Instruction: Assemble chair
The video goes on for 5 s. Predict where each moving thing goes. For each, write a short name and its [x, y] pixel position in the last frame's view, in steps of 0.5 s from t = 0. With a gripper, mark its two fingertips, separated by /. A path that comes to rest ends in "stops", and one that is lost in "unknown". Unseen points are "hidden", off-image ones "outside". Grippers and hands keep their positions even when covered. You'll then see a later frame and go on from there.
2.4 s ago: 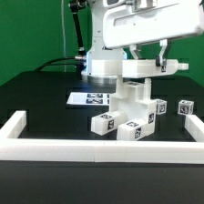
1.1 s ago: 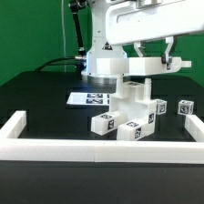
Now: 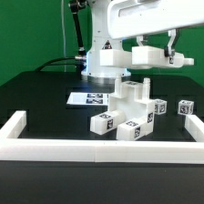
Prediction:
white chair backrest: [148, 59] [139, 60] [135, 63] [135, 65] [135, 68] stops
gripper: [152, 58]/[166, 56] [145, 59]/[159, 57] [139, 63]/[152, 61] [139, 65]/[152, 64] [140, 68]/[154, 66] [138, 68]/[152, 67] stops

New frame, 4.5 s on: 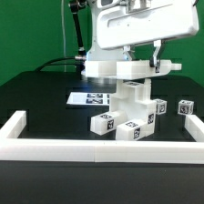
white chair backrest: [134, 69] [134, 69] [138, 68] [141, 68] [138, 67] [139, 67] [138, 66] [135, 67] [134, 67] [136, 66] [140, 65]
white chair seat with legs: [127, 113] [127, 113] [129, 113] [130, 113] [130, 113] [128, 112] [126, 112] [124, 113] [123, 113] [122, 113] [120, 112]
gripper: [138, 68]/[152, 66] [138, 68]/[152, 66] [142, 68]/[155, 66] [145, 68]/[159, 66] [141, 66]/[155, 64] [142, 66]/[154, 64] [140, 66]/[151, 64] [138, 65]/[152, 64] [138, 66]/[152, 64] [137, 64]/[149, 62] [140, 64]/[149, 63]

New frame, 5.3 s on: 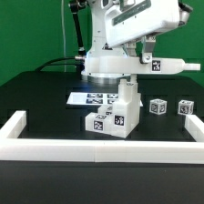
white chair backrest: [140, 66] [138, 62] [140, 63] [142, 64] [140, 68] [141, 76] [140, 111] [136, 128] stops
white chair seat with legs: [118, 111] [117, 111] [117, 111] [117, 111] [116, 111] [109, 111] [78, 109] [65, 108] stops
gripper: [136, 65]/[144, 63] [134, 59]/[143, 57] [134, 60]/[141, 57] [136, 58]/[137, 56] [136, 60]/[136, 57] [139, 61]/[140, 60] [138, 63]/[140, 61] [138, 64]/[140, 61] [124, 79]/[127, 79] [115, 97]/[117, 98] [108, 105]/[110, 108]

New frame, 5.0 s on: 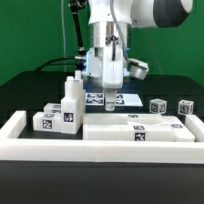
white chair backrest: [136, 128] [136, 128] [136, 128] [136, 128] [138, 126] [141, 112] [144, 94] [143, 74] [141, 76] [134, 55] [129, 55]
gripper: [108, 105]/[110, 108] [104, 113]/[107, 118] [105, 119]/[108, 126] [101, 120]/[104, 127] [102, 122]/[104, 125] [105, 122]/[107, 125] [106, 102]/[108, 104] [108, 80]/[109, 80] [106, 81]/[107, 81] [101, 66]/[101, 65] [95, 64]/[95, 64]

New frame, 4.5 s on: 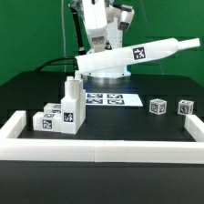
white chair backrest: [134, 55] [129, 55] [124, 54] [126, 56] [130, 60] [130, 59] [130, 59] [124, 60] [123, 60] [107, 57] [102, 62]
gripper: [101, 66]/[101, 65] [95, 64]/[95, 64] [93, 63]/[92, 63] [94, 64]/[94, 64] [97, 66]/[97, 66] [106, 68]/[106, 68] [111, 69]/[111, 70] [94, 64]/[94, 64] [95, 65]/[94, 66] [78, 60]/[76, 61] [77, 64]/[75, 66]

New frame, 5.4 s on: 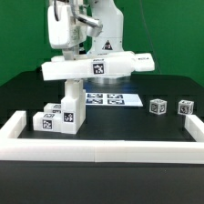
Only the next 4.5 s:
white chair backrest: [98, 66] [95, 67] [92, 67] [88, 67] [84, 67] [84, 66] [82, 66] [82, 66] [83, 66] [85, 65]
gripper: [73, 65]/[71, 67] [72, 66]/[70, 68] [68, 66]/[65, 68] [63, 65]/[60, 68] [62, 65]/[58, 68] [62, 68]/[59, 71] [60, 70]/[57, 72] [60, 69]/[57, 72] [60, 70]/[57, 72] [62, 69]/[59, 71]

